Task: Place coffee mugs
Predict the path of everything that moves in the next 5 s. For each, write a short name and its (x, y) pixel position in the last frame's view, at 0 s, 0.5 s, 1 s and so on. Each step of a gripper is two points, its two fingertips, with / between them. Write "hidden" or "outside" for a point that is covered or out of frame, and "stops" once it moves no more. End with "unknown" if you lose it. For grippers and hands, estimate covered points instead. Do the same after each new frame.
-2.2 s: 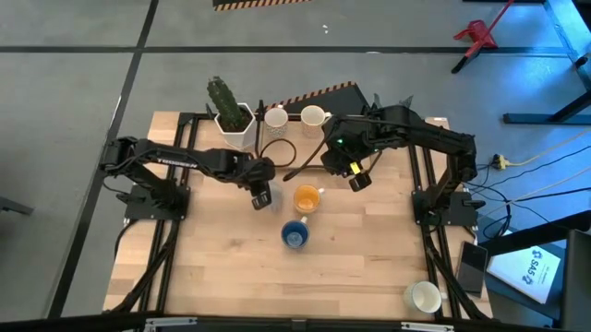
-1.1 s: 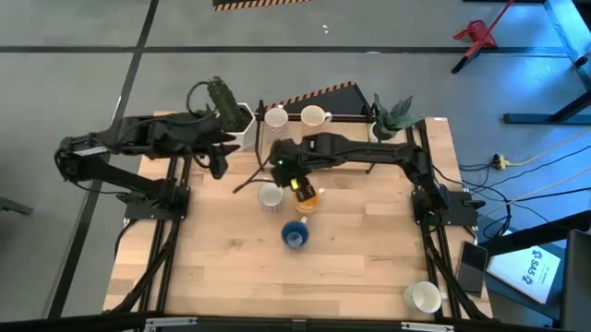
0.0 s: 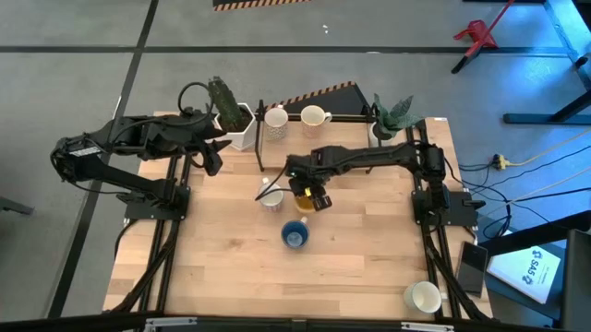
yellow mug: (307, 199) (319, 192) (343, 155) (353, 136) (350, 133) (349, 129) stops
robot's right gripper: (308, 194)/(305, 187) (317, 182)/(317, 181) (343, 142)/(343, 142) (352, 125)/(352, 125) (351, 120)/(351, 120) (350, 117)/(350, 116) (352, 115)/(352, 112) (351, 112)/(351, 105) (356, 122)/(357, 115) (386, 206)/(390, 199) (410, 275)/(409, 265)

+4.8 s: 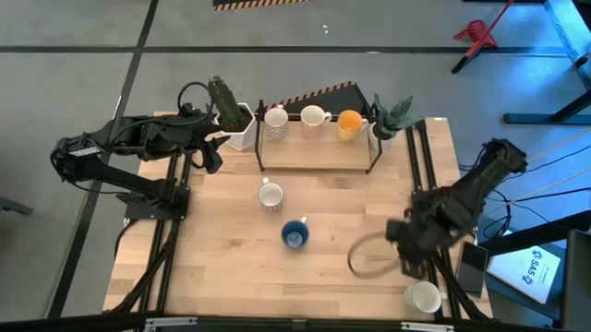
pale green mug: (423, 297) (423, 297) (423, 297) (423, 297) (398, 253) (373, 208) (343, 171) (325, 155) (321, 154) (319, 153) (317, 151)
robot's right gripper: (399, 258)/(399, 248) (423, 288)/(420, 275) (424, 290)/(419, 274) (421, 286)/(418, 277) (404, 274)/(404, 273) (375, 204)/(375, 204) (336, 159)/(336, 159) (322, 145)/(322, 145) (318, 144)/(318, 144) (316, 141)/(316, 141) (315, 140)/(314, 137)

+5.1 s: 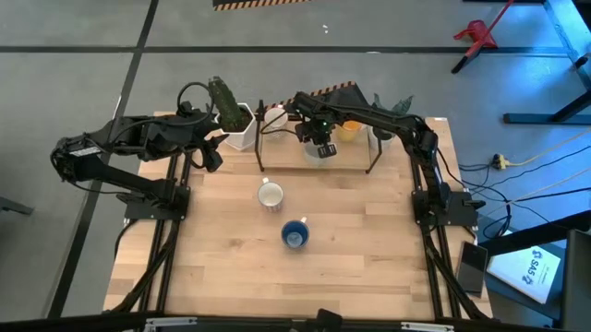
white patterned mug: (271, 196) (271, 196) (271, 196) (271, 196) (271, 196) (271, 196) (275, 196) hidden hidden (276, 151) (276, 151)
robot's right gripper: (315, 140)/(314, 137) (313, 140)/(311, 133) (306, 126)/(304, 118) (297, 175)/(292, 167) (277, 199)/(271, 193) (283, 202)/(276, 197) (286, 199)/(283, 197) (289, 198)/(288, 198) (284, 169)/(284, 169) (283, 159)/(283, 159) (283, 160)/(283, 160)

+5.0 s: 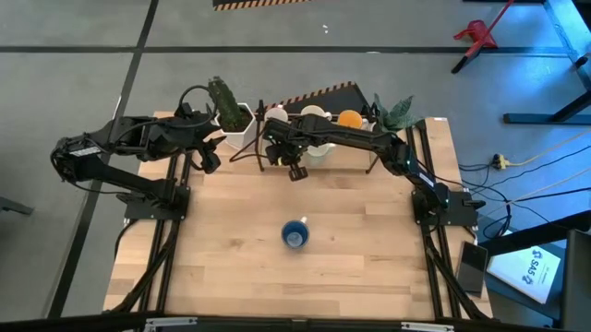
robot's right gripper: (283, 160)/(283, 160) (283, 159)/(283, 158) (283, 161)/(282, 160) (284, 159)/(281, 152) (283, 156)/(281, 149) (283, 153)/(281, 146) (295, 214)/(291, 206) (296, 228)/(292, 220) (294, 228)/(291, 221) (288, 223)/(284, 216) (286, 220)/(283, 213)

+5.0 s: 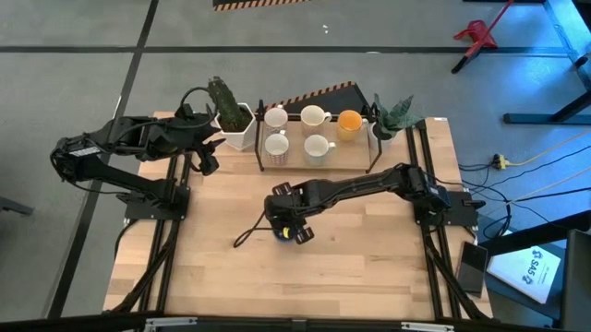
blue mug: (286, 229) (302, 224) (327, 196) (349, 171) (351, 164) (352, 156) stops
robot's left gripper: (221, 132)/(225, 140) (221, 132)/(225, 140) (221, 131)/(225, 139) (218, 126)/(223, 134) (216, 121)/(221, 129) (212, 116)/(218, 123) (211, 115)/(217, 122) (211, 115)/(217, 122) (212, 114)/(218, 121) (221, 109)/(227, 117) (217, 144)/(219, 152)
robot's right gripper: (286, 220)/(283, 213) (285, 220)/(285, 219) (326, 185)/(326, 185) (337, 161)/(337, 161) (344, 150)/(344, 150) (348, 143)/(348, 143) (348, 143)/(346, 141) (350, 142)/(346, 138) (349, 137)/(346, 132) (365, 116)/(364, 109) (379, 151)/(380, 144)

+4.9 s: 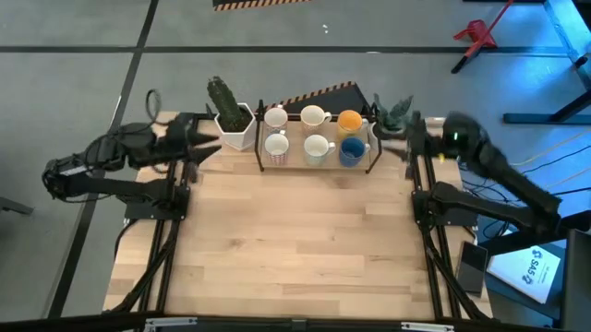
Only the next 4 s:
robot's left gripper: (221, 136)/(223, 144) (215, 168)/(215, 174) (224, 176)/(224, 182) (221, 179)/(220, 186) (230, 182)/(231, 187) stops
robot's right gripper: (378, 145)/(379, 138) (366, 175)/(366, 169) (363, 183)/(364, 177) (379, 176)/(380, 169) (367, 184)/(368, 178) stops

